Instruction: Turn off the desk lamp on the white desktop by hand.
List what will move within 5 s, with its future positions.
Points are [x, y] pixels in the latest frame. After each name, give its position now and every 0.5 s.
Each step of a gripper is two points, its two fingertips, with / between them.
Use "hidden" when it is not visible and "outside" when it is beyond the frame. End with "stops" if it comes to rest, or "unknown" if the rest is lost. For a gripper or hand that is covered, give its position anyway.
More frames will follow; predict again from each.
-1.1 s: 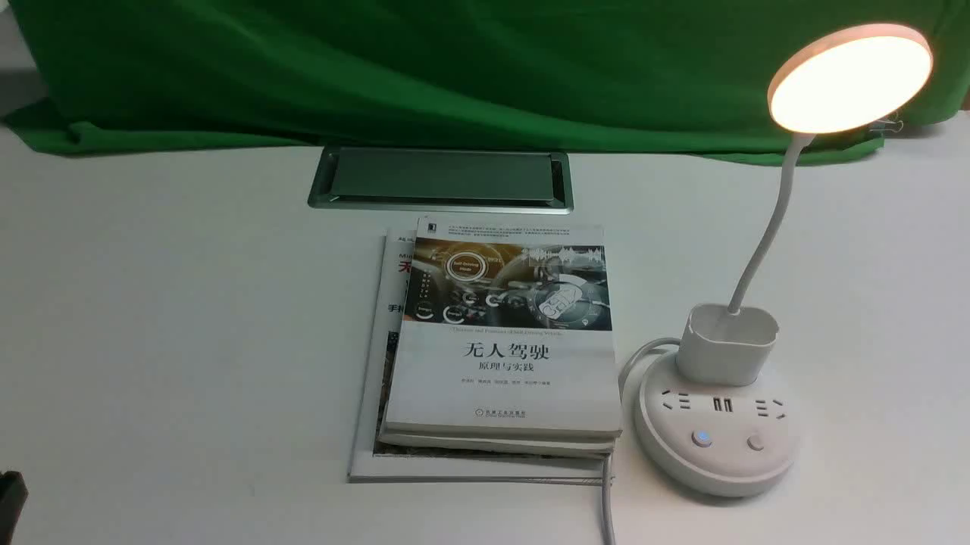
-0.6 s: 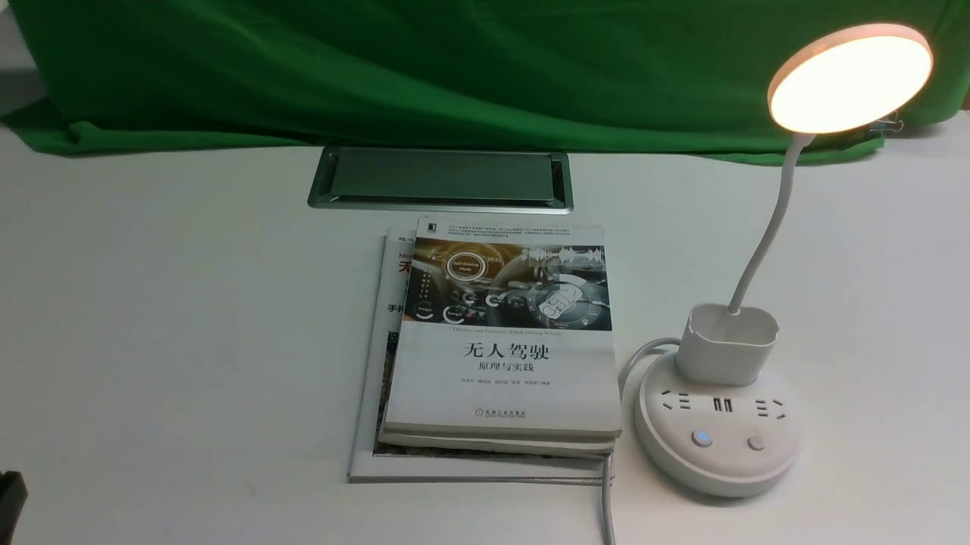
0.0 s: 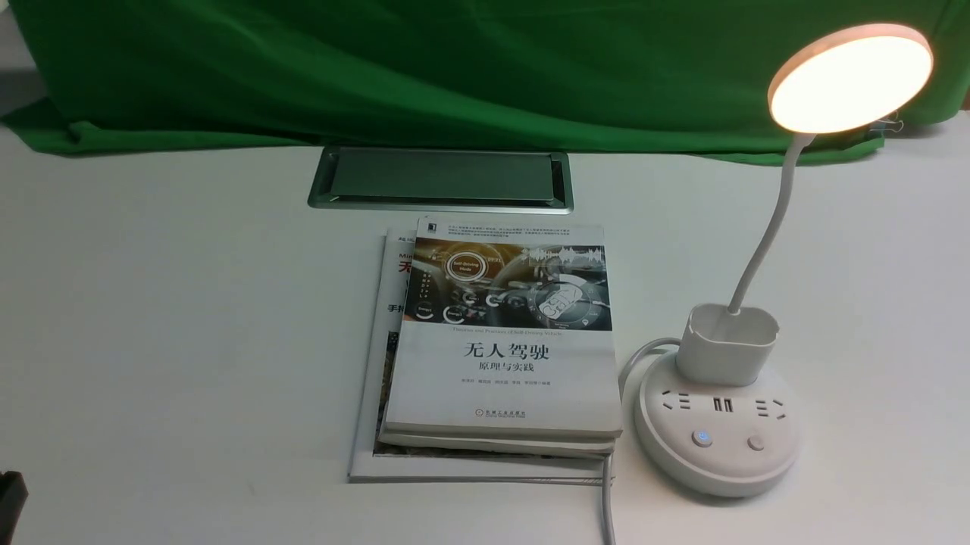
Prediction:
robot's right gripper: outside outside [948, 412]/[956, 412] [783, 420]/[788, 419] [761, 424]/[765, 423] [755, 417]/[759, 416] [756, 437]/[759, 436] [762, 407]/[765, 407] [751, 431]/[754, 430] [801, 388]/[805, 387] [906, 415]/[911, 414]

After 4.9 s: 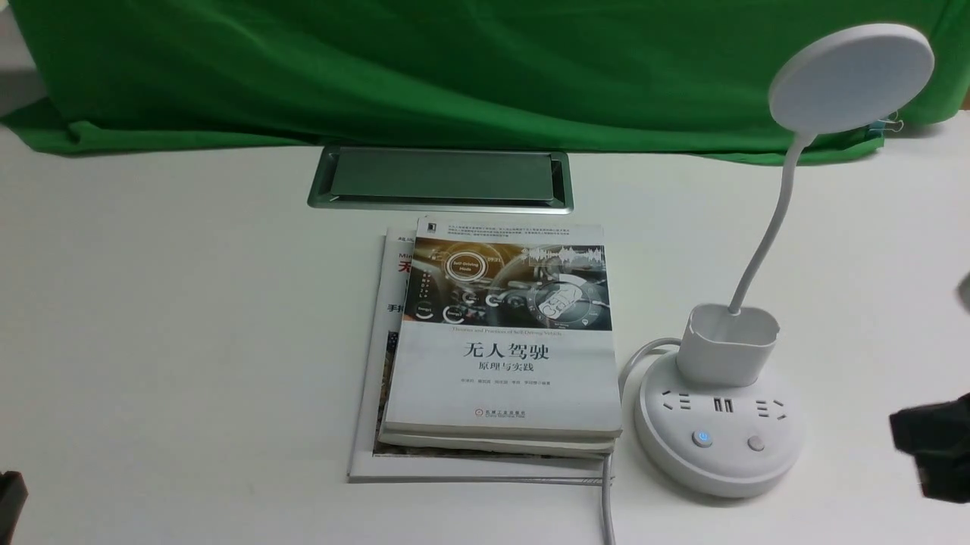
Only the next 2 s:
robot's right gripper: [896, 429]/[901, 427] outside outside stops

